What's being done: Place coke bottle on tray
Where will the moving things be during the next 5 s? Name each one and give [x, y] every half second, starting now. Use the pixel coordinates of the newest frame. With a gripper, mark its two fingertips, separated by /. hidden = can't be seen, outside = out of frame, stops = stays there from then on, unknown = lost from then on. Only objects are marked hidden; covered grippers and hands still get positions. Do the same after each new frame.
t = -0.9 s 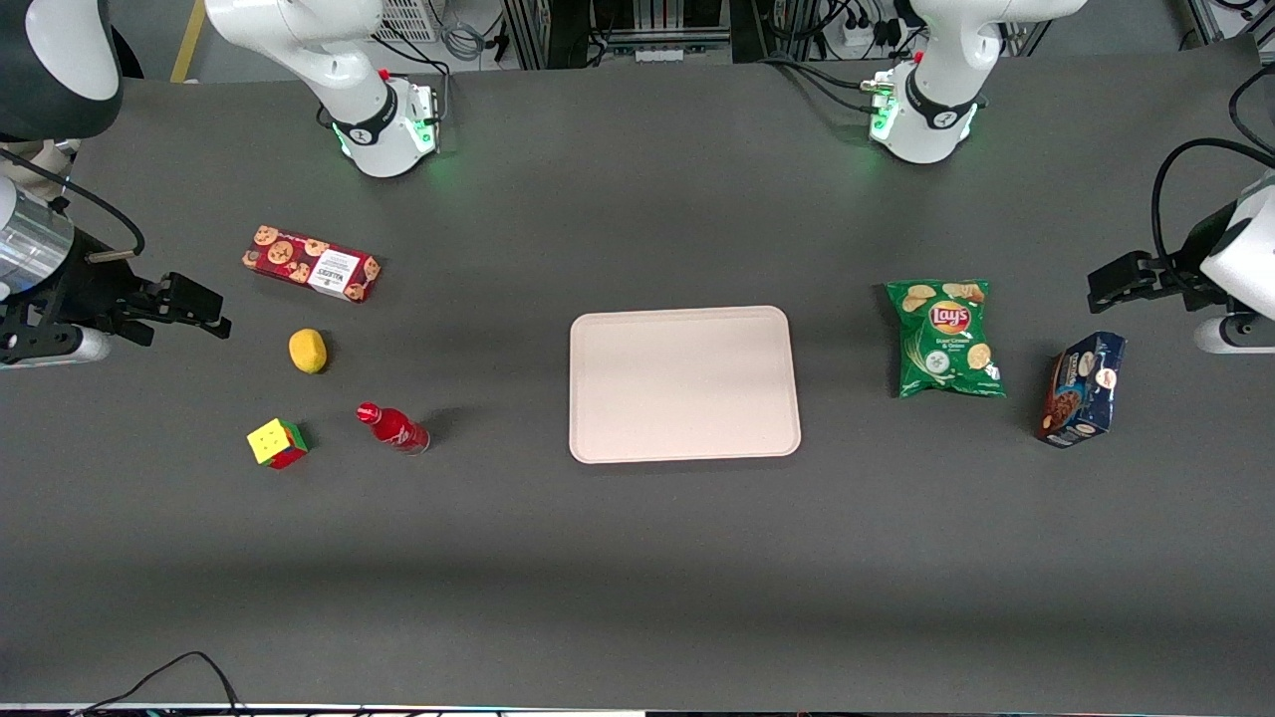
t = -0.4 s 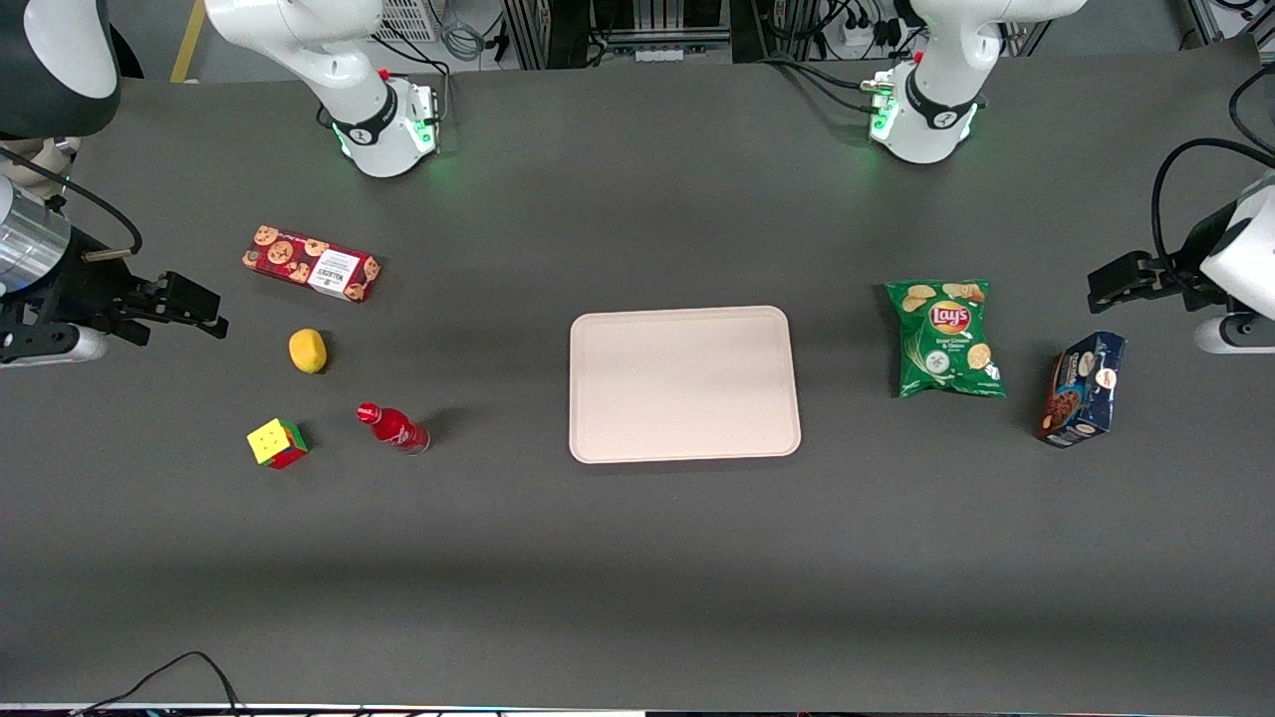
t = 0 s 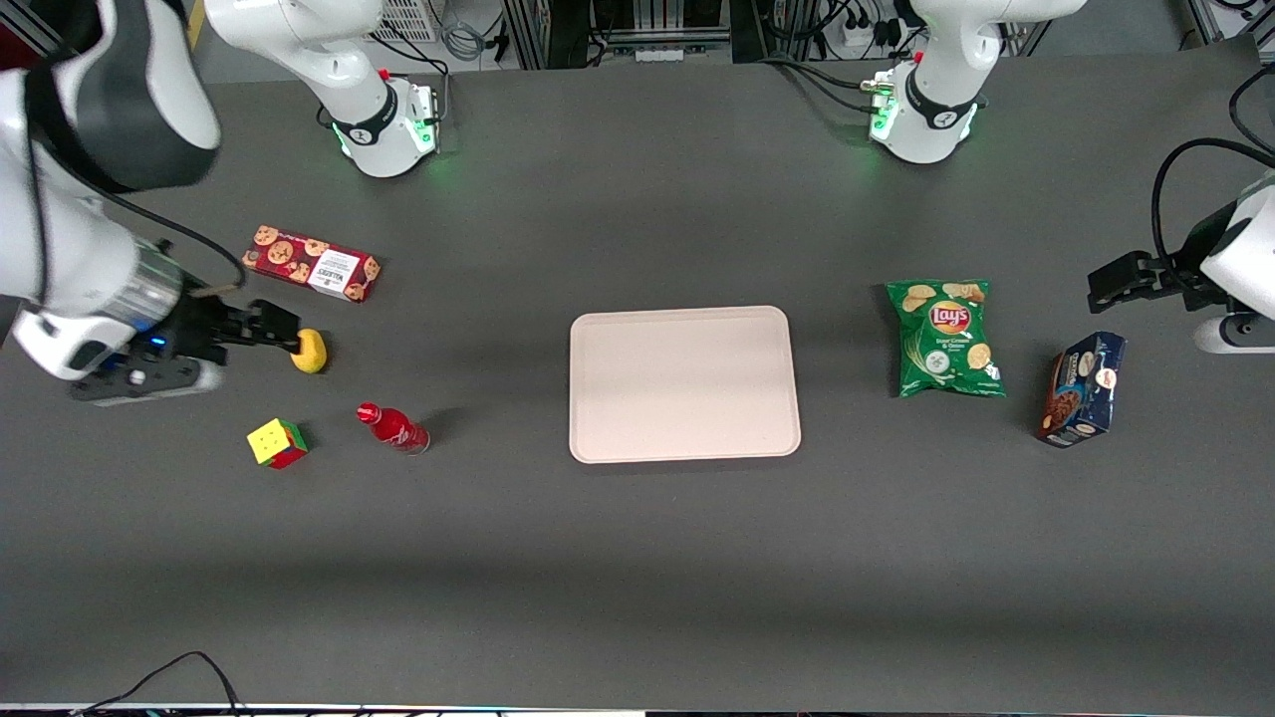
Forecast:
red coke bottle: [394, 428] [394, 428] [394, 428] [394, 428] [394, 428] [394, 434] [386, 373] [457, 340] [562, 355] [592, 391] [596, 396]
gripper: [231, 360]/[300, 350] [320, 397]/[382, 385] [344, 410]/[401, 399] [347, 417]/[401, 406] [366, 419]/[386, 415] [362, 421]/[381, 417] [333, 355]/[356, 350] [414, 301]/[440, 298] [536, 334]/[559, 332] [579, 377]/[599, 376] [579, 378]/[599, 377]

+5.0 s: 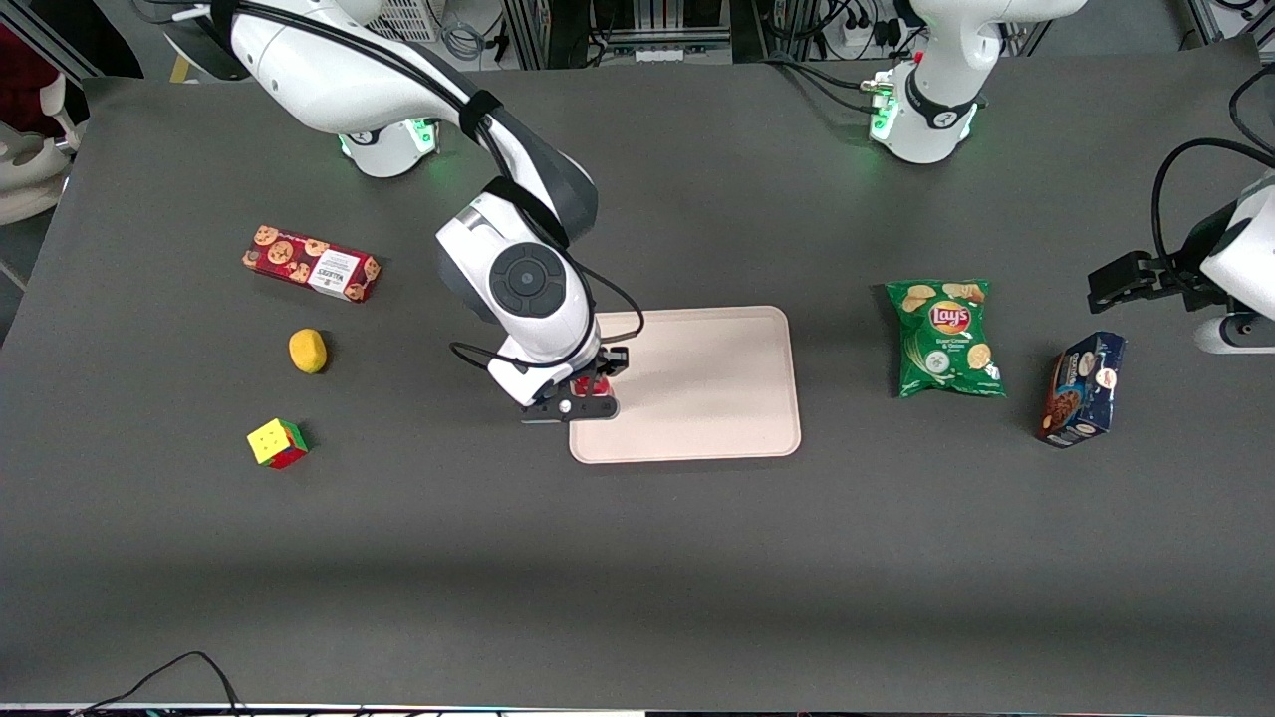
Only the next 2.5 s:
gripper: [579, 378]/[600, 377] [580, 380]/[600, 379] [567, 381]/[613, 381] [412, 375]/[482, 379] [220, 361]/[290, 363] [189, 332]/[255, 334]

